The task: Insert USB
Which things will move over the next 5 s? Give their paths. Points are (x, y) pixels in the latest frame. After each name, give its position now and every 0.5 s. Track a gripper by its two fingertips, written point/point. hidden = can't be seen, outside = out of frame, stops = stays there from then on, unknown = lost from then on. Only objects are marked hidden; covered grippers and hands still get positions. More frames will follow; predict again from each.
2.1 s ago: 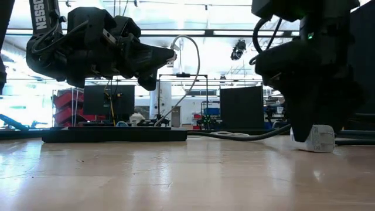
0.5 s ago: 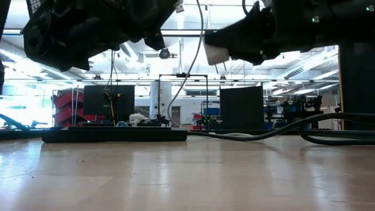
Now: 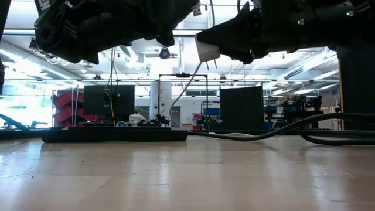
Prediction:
white USB cable: (193, 77) (197, 79) (199, 79) (200, 80) (200, 82) (199, 84) stops
robot's left gripper: outside (201, 13)/(201, 13) (208, 21)/(208, 21) (210, 29)/(210, 29) (211, 42)/(211, 42) (211, 37)/(209, 31) (211, 37)/(210, 32) (211, 41)/(210, 37) (210, 39)/(209, 33) (211, 46)/(208, 30) (210, 36)/(205, 18)
robot's right gripper: (198, 40)/(199, 44) (198, 33)/(199, 38) (198, 34)/(199, 38) (197, 32)/(199, 37) (197, 35)/(199, 40) (197, 38)/(199, 43) stops

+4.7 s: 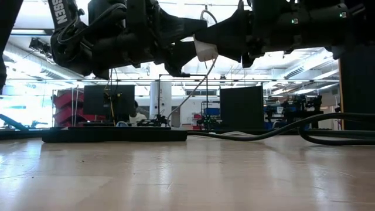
white USB wall charger: (205, 47) (205, 49) (205, 53) (205, 54) (204, 48) (204, 48) (203, 47) (202, 46) (202, 45) (193, 51) (180, 65)
white USB cable: (199, 84) (199, 85) (199, 88) (198, 88) (198, 84) (197, 84) (197, 84) (197, 85) (197, 85) (190, 89) (180, 95)
robot's left gripper: (211, 42)/(207, 25) (209, 38)/(206, 22) (209, 35)/(207, 29) (209, 36)/(209, 35) (209, 36)/(209, 36) (209, 40)/(209, 40) (208, 31)/(208, 31) (208, 34)/(205, 24) (204, 33)/(200, 20) (183, 37)/(180, 29) (133, 47)/(130, 42)
robot's right gripper: (196, 39)/(198, 44) (196, 40)/(198, 46) (196, 44)/(198, 50) (196, 44)/(198, 49) (196, 30)/(198, 36) (196, 32)/(197, 38) (195, 26)/(197, 31) (194, 34)/(196, 40) (194, 36)/(196, 41) (191, 45)/(193, 50) (176, 44)/(175, 49)

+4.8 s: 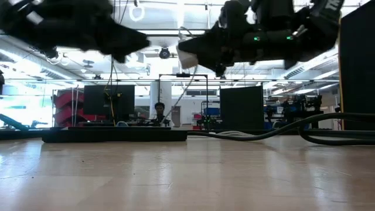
white USB wall charger: (187, 56) (165, 82) (153, 99) (156, 100) (157, 106) (159, 111) (157, 108) (156, 111) (154, 111) stops
white USB cable: (185, 91) (171, 102) (163, 109) stops
robot's left gripper: (153, 42)/(151, 37) (126, 63)/(124, 59) (125, 72)/(123, 70) stops
robot's right gripper: (180, 49)/(181, 54) (155, 65)/(154, 68) (151, 96)/(150, 99) (152, 93)/(151, 95) (156, 101)/(155, 102) (154, 105)/(154, 106) (152, 101)/(152, 103) (151, 105)/(151, 107) (148, 104)/(149, 106) (148, 112)/(149, 113) (149, 113)/(150, 114)

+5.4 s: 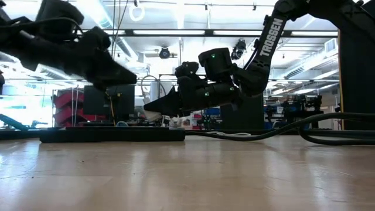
robot's left gripper: (136, 82)/(136, 79) (152, 103)/(153, 99) (153, 106)/(153, 104) (152, 104)/(152, 103) (152, 99)/(153, 97) (150, 101)/(150, 101) (149, 101)/(149, 101) (148, 103)/(148, 103) (151, 101)/(151, 101) (154, 100)/(154, 100) (156, 100)/(156, 100)
robot's right gripper: (149, 113)/(150, 114) (149, 113)/(150, 115) (149, 114)/(150, 116) (149, 114)/(150, 116) (149, 114)/(150, 116) (149, 114)/(150, 116) (148, 113)/(149, 115) (148, 113)/(149, 116) (150, 114)/(152, 120) (159, 112)/(162, 116) (162, 104)/(165, 108)

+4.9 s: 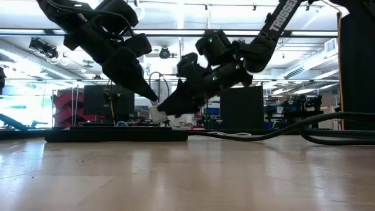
white USB wall charger: (158, 113) (161, 114) (162, 116) (164, 117) (163, 118) (167, 118) (172, 118) (168, 118) (163, 118) (158, 118) (156, 119)
white USB cable: (168, 108) (169, 108) (171, 109) (173, 110) (172, 110) (175, 110) (179, 110) (177, 111) (175, 111) stops
black power strip: (117, 135) (117, 135) (117, 135) (117, 135) (117, 135) (121, 135) (126, 135) (121, 135) (116, 135) (110, 135) (112, 134)
robot's left gripper: (157, 100)/(157, 100) (159, 106)/(159, 106) (167, 111)/(167, 111) (163, 118)/(163, 118) (163, 120)/(163, 120) (162, 121)/(162, 121) (176, 121)/(176, 121) (174, 125)/(174, 124) (163, 120)/(162, 119) (158, 113)/(158, 112) (160, 112)/(160, 110)
robot's right gripper: (160, 108)/(163, 112) (174, 102)/(177, 105) (181, 106)/(183, 107) (178, 103)/(181, 105) (177, 102)/(180, 104) (176, 100)/(178, 102) (176, 101)/(179, 102) (184, 100)/(187, 102) (189, 86)/(192, 89) (188, 85)/(191, 88) (186, 83)/(189, 86)

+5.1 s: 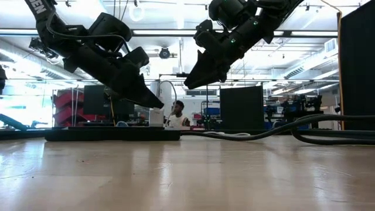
robot's left gripper: (160, 110)/(162, 109) (151, 108)/(153, 106) (135, 76)/(135, 70) (127, 84)/(127, 78) (128, 82)/(128, 76) (128, 83)/(129, 79) (128, 83)/(128, 79) (130, 86)/(131, 81) (140, 106)/(141, 101) (156, 123)/(159, 121) (163, 122)/(167, 120)
robot's right gripper: (187, 83)/(189, 86) (185, 81)/(187, 84) (205, 56)/(206, 59) (252, 52)/(251, 55) (256, 52)/(256, 55) (256, 54)/(256, 57) (256, 55)/(256, 58) (244, 65)/(245, 68) (209, 80)/(211, 82) (197, 90)/(199, 91) (198, 93)/(200, 93)

